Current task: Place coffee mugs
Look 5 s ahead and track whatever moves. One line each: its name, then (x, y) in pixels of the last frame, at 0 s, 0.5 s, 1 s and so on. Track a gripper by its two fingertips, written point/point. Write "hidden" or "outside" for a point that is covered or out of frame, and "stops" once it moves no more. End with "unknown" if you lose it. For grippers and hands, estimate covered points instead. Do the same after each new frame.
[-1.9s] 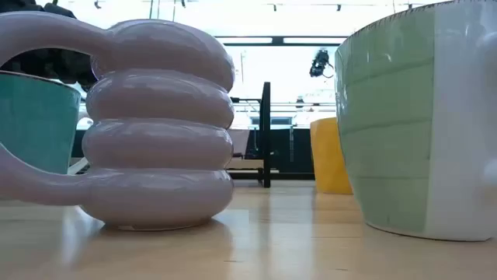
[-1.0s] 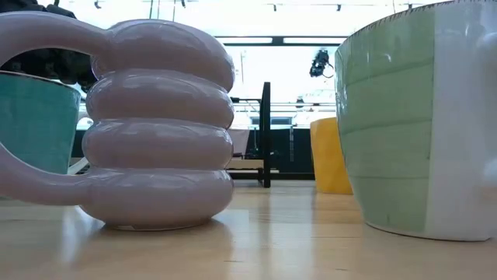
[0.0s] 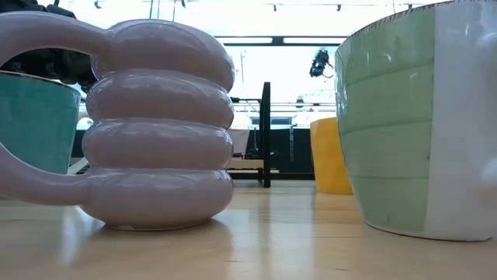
right gripper: outside outside outside outside (404, 16)/(423, 19) (369, 19)/(388, 31) (353, 58)/(373, 64) (322, 77)/(348, 86) (327, 106)/(353, 109) (334, 120)/(356, 122) (342, 134)/(360, 136)

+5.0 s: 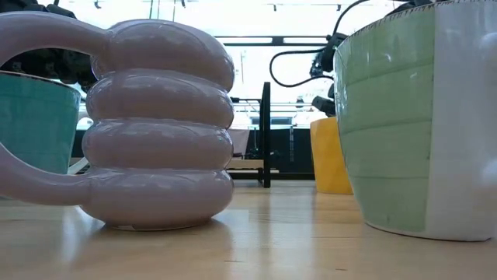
dark teal and brown mug: hidden hidden hidden hidden hidden hidden (275, 52) (260, 29) (238, 28) (221, 40) (213, 88)
right gripper: (342, 134)/(360, 136) (343, 135)/(357, 137) (345, 136)/(355, 137) (339, 126)/(347, 128) (320, 100)/(328, 103) (302, 75)/(309, 79) (286, 49)/(293, 53) (274, 23)/(283, 27) (250, 26)/(259, 30) (232, 41)/(239, 46) (224, 85)/(231, 89)

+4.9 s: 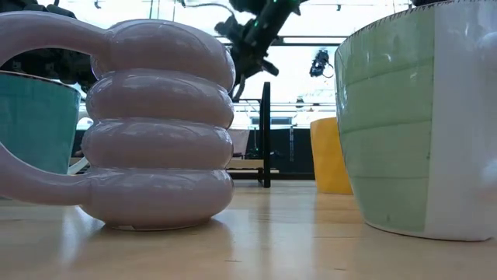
dark teal and brown mug: (214, 82) (211, 108) (214, 127) (215, 132) stops
left gripper: (99, 98)/(92, 95) (99, 98)/(92, 95) (99, 98)/(92, 95) (99, 98)/(92, 95) (99, 98)/(92, 95) (99, 98)/(92, 95) (99, 97)/(92, 94) (109, 92)/(100, 89) (137, 83)/(125, 81) (170, 74)/(154, 73) (196, 86)/(176, 86)
right gripper: (224, 80)/(231, 84) (222, 103)/(229, 107) (224, 119)/(231, 122) (226, 124)/(233, 128) (223, 124)/(234, 128) (222, 119)/(235, 123) (220, 96)/(233, 99) (244, 43)/(252, 48) (277, 33)/(283, 39) (311, 34)/(316, 41) (331, 44)/(334, 53)

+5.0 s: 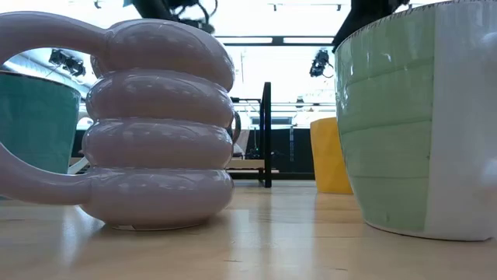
dark teal and brown mug: (214, 133) (214, 133) (214, 133) (219, 129) (230, 129) (238, 131) (238, 131) stops
left gripper: (196, 86)/(176, 86) (202, 107)/(183, 110) (200, 116)/(190, 119) (206, 114)/(199, 116) (217, 115)/(211, 117) (225, 118)/(219, 120) (225, 118)/(219, 121) (226, 118)/(217, 121) (228, 117)/(214, 121) (230, 115)/(210, 120) (232, 102)/(211, 105)
right gripper: (331, 44)/(334, 53) (319, 61)/(324, 68) (314, 65)/(320, 70) (314, 64)/(319, 69) (313, 62)/(318, 67) stops

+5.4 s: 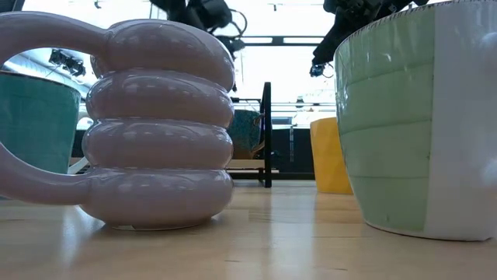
turquoise mug with white handle: (30, 135) (30, 135) (30, 135) (30, 135) (30, 135) (28, 135) (28, 134) (34, 132) (77, 134) (125, 139) (131, 142)
left gripper: (235, 91)/(212, 93) (205, 60)/(182, 61) (152, 25)/(142, 20) outside (16, 35)/(0, 35) (8, 64)/(0, 64) (0, 95)/(0, 95) (10, 98)/(6, 98) (70, 104)/(56, 104) (121, 111)/(109, 111) (128, 115)/(116, 115)

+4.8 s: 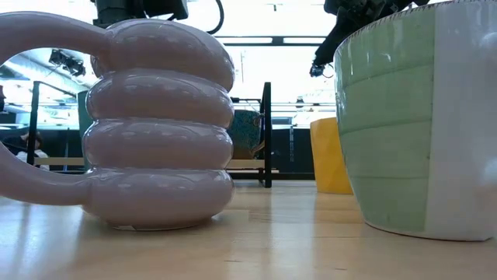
turquoise mug with white handle: (129, 142) (134, 142) (134, 142) (135, 140) (137, 137) (149, 130) (168, 120) (187, 109) (202, 111) (214, 118) (221, 121)
left gripper: (127, 114)/(115, 114) (129, 115)/(117, 115) (129, 115)/(117, 115) (129, 112)/(118, 112) (130, 108)/(118, 108) (139, 103)/(128, 103) (154, 96)/(143, 97) (169, 90)/(159, 91) (182, 95)/(172, 96) (192, 103)/(183, 104) (198, 105)/(189, 107)

